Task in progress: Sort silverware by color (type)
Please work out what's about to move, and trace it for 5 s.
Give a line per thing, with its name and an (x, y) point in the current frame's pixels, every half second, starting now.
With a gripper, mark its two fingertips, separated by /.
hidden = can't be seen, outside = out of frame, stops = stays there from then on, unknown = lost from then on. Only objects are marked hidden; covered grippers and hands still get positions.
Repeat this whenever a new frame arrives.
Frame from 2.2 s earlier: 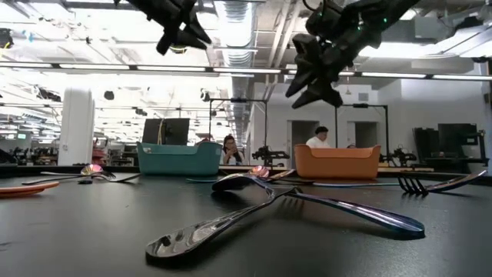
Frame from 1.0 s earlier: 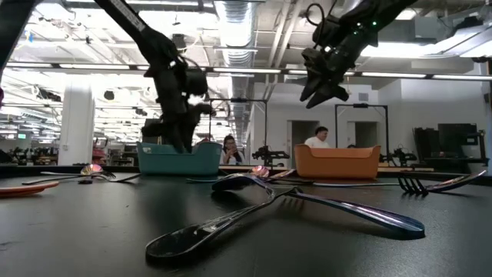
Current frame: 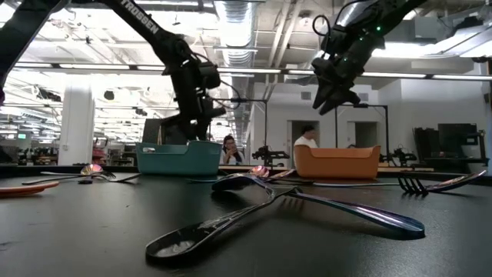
robot's left gripper: (198, 148)/(203, 147) (198, 153)/(202, 153) (176, 157)/(180, 157) (194, 116)/(196, 115) (211, 104)/(212, 103) (199, 128)/(200, 127) (224, 112)/(225, 110) (224, 113)/(225, 111) (223, 112)/(224, 110) (221, 113)/(222, 111) (229, 100)/(230, 98)
robot's right gripper: (312, 106)/(319, 112) (307, 96)/(315, 104) (324, 99)/(334, 104) (338, 110)/(348, 114) (356, 109)/(364, 114) outside outside outside outside outside (439, 69)/(439, 71)

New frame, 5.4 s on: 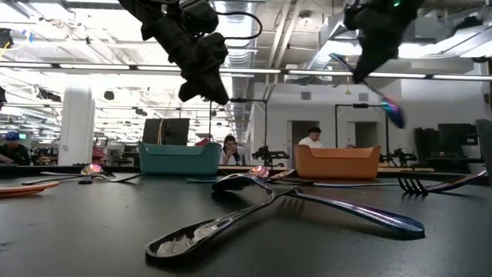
black fork: (418, 186) (418, 186) (418, 186) (418, 186) (418, 186) (418, 186) (418, 186) (418, 186) (418, 186) (418, 186) (399, 186)
iridescent spoon: (407, 184) (407, 184) (407, 184) (407, 184) (407, 184) (407, 184) (407, 184) (407, 184) (407, 184) (407, 184) (393, 184)
robot's left gripper: (225, 103)/(226, 102) (222, 107)/(223, 106) (219, 109)/(221, 108) (216, 112)/(217, 110) (213, 111)/(214, 110) (203, 111)/(204, 110) (212, 106)/(213, 105) (229, 98)/(230, 96) stops
robot's right gripper: (351, 81)/(351, 81) (331, 113)/(331, 112) (335, 117)/(341, 114) (399, 105)/(406, 113) outside outside (446, 127)/(444, 133) (409, 137)/(400, 138) (422, 152)/(408, 153) (443, 191)/(425, 188) (408, 185)/(394, 182)

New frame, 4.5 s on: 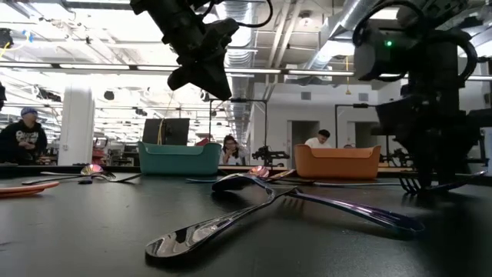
black fork: (418, 186) (399, 186) (395, 186) (396, 186) (397, 183) (392, 167) (432, 115) (460, 82) hidden hidden hidden
iridescent spoon: (407, 184) (393, 184) (389, 184) (389, 184) (390, 184) (386, 184) stops
robot's left gripper: (226, 99)/(229, 98) (226, 100)/(228, 98) (226, 100)/(228, 98) (226, 100)/(228, 98) (226, 100)/(228, 98) (226, 100)/(228, 98) (232, 97)/(234, 95) (244, 87)/(246, 85) (243, 88)/(245, 86) stops
robot's right gripper: (443, 191)/(425, 188) (408, 185)/(394, 182) (390, 173)/(384, 172) (410, 189)/(394, 185) (413, 203)/(399, 200) (423, 182)/(422, 182) (425, 113)/(425, 113) outside outside outside (481, 58)/(488, 80)

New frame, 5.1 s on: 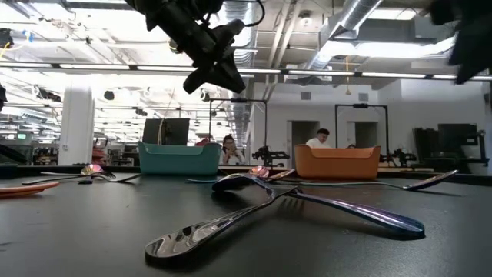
copper fork: hidden hidden hidden hidden hidden hidden (41, 183) (37, 184) (78, 145) (172, 124) (184, 121)
robot's left gripper: (241, 91)/(243, 89) (163, 112)/(171, 106) (16, 136)/(22, 132) outside outside (57, 169)/(62, 168) (37, 178)/(47, 174) (14, 198)/(19, 198) (107, 148)/(107, 148) (190, 115)/(190, 115) (189, 130)/(190, 131)
robot's right gripper: (449, 65)/(456, 84) (346, 63)/(353, 82) (307, 76)/(312, 94) (301, 79)/(305, 99) (301, 79)/(305, 98) (300, 81)/(305, 100) (299, 82)/(305, 100) (299, 83)/(305, 101) (299, 84)/(305, 99) (304, 92)/(311, 104) (342, 125)/(352, 133)

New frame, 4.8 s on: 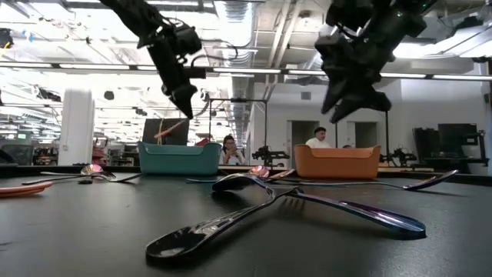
iridescent spoon: (384, 184) (384, 184) (384, 184) (381, 184) (333, 104) (329, 114) hidden hidden hidden hidden hidden
robot's left gripper: (191, 118)/(191, 119) (186, 129)/(189, 130) (216, 85)/(220, 81) (219, 74)/(223, 70) (225, 69)/(229, 63) (227, 65)/(232, 60) (226, 70)/(232, 65) (230, 79)/(236, 72) (233, 74)/(239, 67) (241, 64)/(246, 57) (250, 50)/(254, 42)
robot's right gripper: (322, 114)/(331, 123) (380, 137)/(384, 143) (375, 165)/(374, 168) (379, 196)/(379, 195) (326, 105)/(326, 105) (327, 116)/(327, 116) (329, 131)/(331, 127) (310, 112)/(316, 118) (288, 88)/(292, 98) (277, 69)/(280, 79) (276, 67)/(280, 76)

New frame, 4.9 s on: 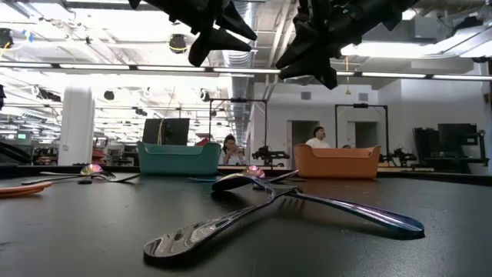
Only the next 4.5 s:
shiny metal fork: hidden hidden hidden hidden hidden hidden hidden (38, 160) (134, 118) (189, 106)
robot's left gripper: (251, 49)/(255, 40) (232, 74)/(237, 67) (130, 106)/(136, 99) (6, 157)/(11, 150) outside outside outside (2, 169)/(2, 169) (146, 119)/(146, 119) (195, 104)/(195, 105)
robot's right gripper: (277, 66)/(280, 76) (274, 67)/(278, 77) (275, 73)/(280, 82) stops

